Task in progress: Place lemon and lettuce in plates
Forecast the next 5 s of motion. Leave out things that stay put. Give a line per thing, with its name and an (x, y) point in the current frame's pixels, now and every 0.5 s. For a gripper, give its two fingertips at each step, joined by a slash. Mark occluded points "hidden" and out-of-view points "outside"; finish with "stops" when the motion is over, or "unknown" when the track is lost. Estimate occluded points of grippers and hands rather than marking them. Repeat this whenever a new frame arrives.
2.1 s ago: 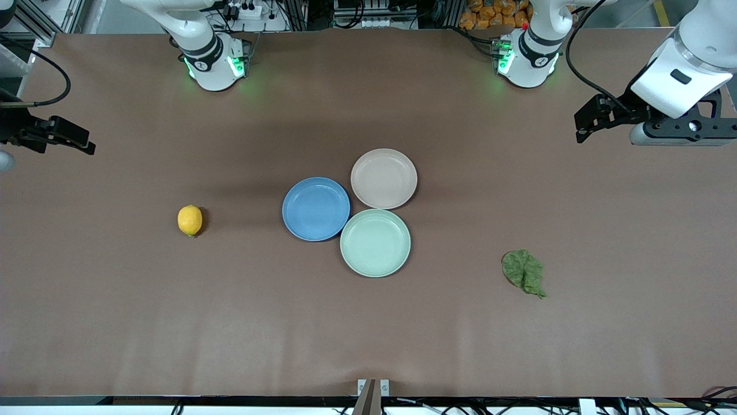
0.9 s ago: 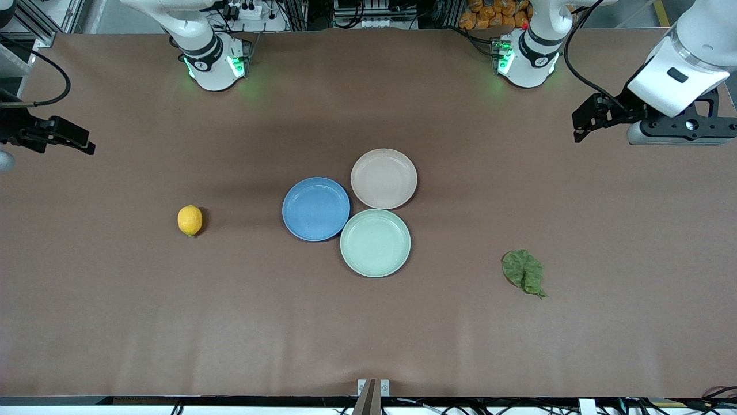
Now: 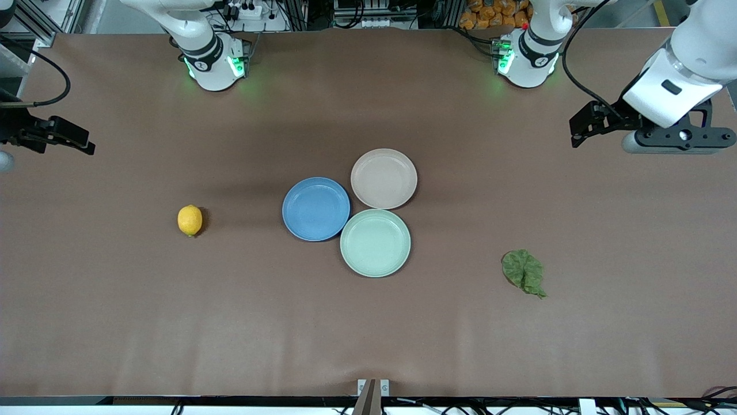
robot's left gripper: (574, 145)/(623, 146) (559, 168)/(604, 169) (550, 194)/(592, 195) (546, 213)/(584, 212) (537, 224)/(573, 220) (531, 238)/(565, 230) (527, 251)/(559, 242) (523, 262)/(554, 253) (517, 272)/(547, 264) (513, 277)/(543, 269) (510, 280)/(538, 272)
robot's right gripper: (48, 149)/(92, 150) (47, 149)/(92, 150) (47, 149)/(92, 150) (47, 149)/(91, 150) (47, 149)/(91, 150) (45, 149)/(90, 151) (46, 150)/(90, 152) (72, 174)/(113, 176) (92, 193)/(130, 194) (107, 204)/(143, 205) (121, 212)/(155, 213)

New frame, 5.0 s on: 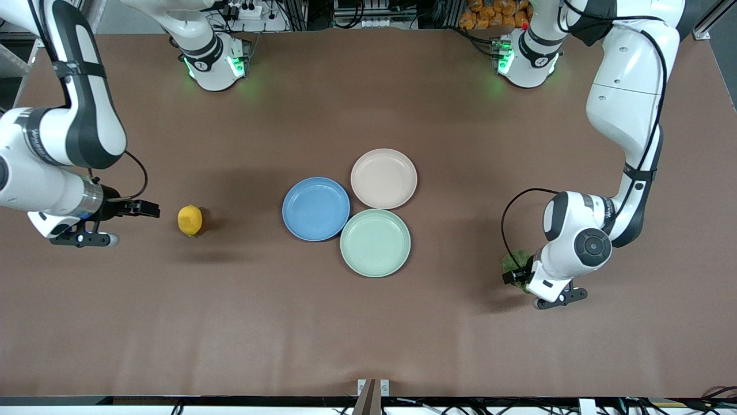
yellow lemon: (190, 220) (190, 220) (190, 220) (190, 220) (190, 220) (190, 220) (190, 220) (191, 220) (202, 222) (229, 220) (263, 214)
green lettuce leaf: (524, 272) (524, 272) (525, 273) (521, 276) (506, 274) (476, 261) hidden hidden hidden hidden hidden
robot's left gripper: (509, 280)/(538, 272) (510, 281)/(538, 273) (520, 281)/(528, 278) (519, 283)/(520, 283) (504, 279)/(505, 279) (463, 260)/(464, 260) (412, 231)/(413, 230) (404, 199)/(406, 199) (393, 179)/(394, 179) (385, 172)/(387, 172) (379, 170)/(395, 167)
robot's right gripper: (123, 212)/(156, 213) (135, 214)/(167, 215) (150, 213)/(180, 214) (159, 215)/(189, 215) (168, 219)/(197, 220) (173, 222)/(202, 222) (178, 223)/(203, 223) (183, 224)/(201, 224) (195, 225)/(213, 225) (219, 222)/(238, 224) (255, 217)/(275, 218)

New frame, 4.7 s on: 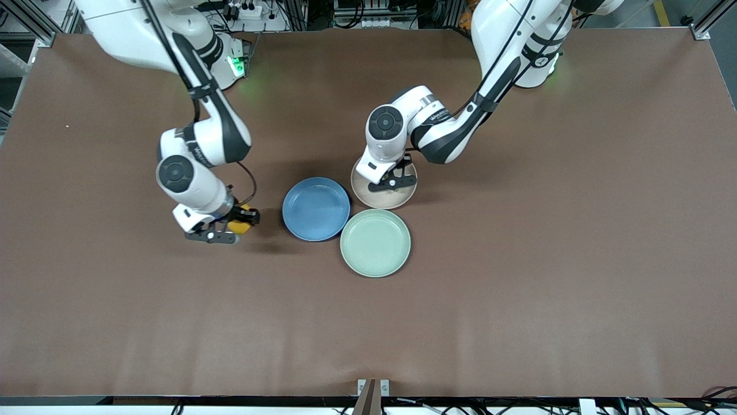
yellow lemon: (240, 219) (273, 212) (290, 206) (304, 202) (309, 204) stops
robot's left gripper: (385, 171)/(389, 170) (376, 173)/(400, 169) (401, 209)/(432, 201) (440, 233)/(471, 226) (465, 243)/(498, 238) (493, 227)/(527, 225) (507, 206)/(541, 205) (542, 202)/(580, 199) (562, 192)/(605, 190) (581, 171)/(628, 168) (582, 163)/(630, 162)
robot's right gripper: (232, 221)/(251, 223) (265, 214)/(285, 215) (284, 205)/(304, 205) (296, 204)/(315, 205) (301, 206)/(319, 207) (301, 207)/(323, 208) (298, 208)/(327, 210) (291, 210)/(321, 212) (265, 217)/(297, 218) (220, 217)/(256, 216) (163, 215)/(201, 217)

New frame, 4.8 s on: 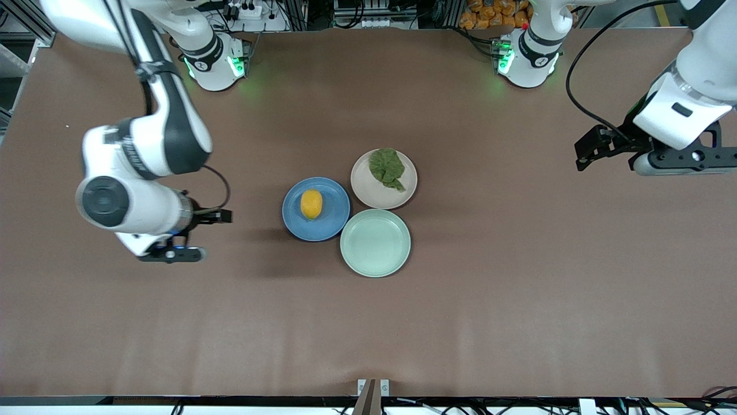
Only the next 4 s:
robot's left gripper: (580, 168)/(628, 166) (580, 160)/(628, 159) (581, 156)/(628, 155) stops
robot's right gripper: (189, 218)/(225, 218) (143, 214)/(182, 218) (100, 207)/(142, 214) (68, 195)/(114, 197) (58, 169)/(105, 171) (62, 166)/(108, 168) (65, 157)/(110, 159) (52, 151)/(98, 153) (48, 155)/(95, 158)

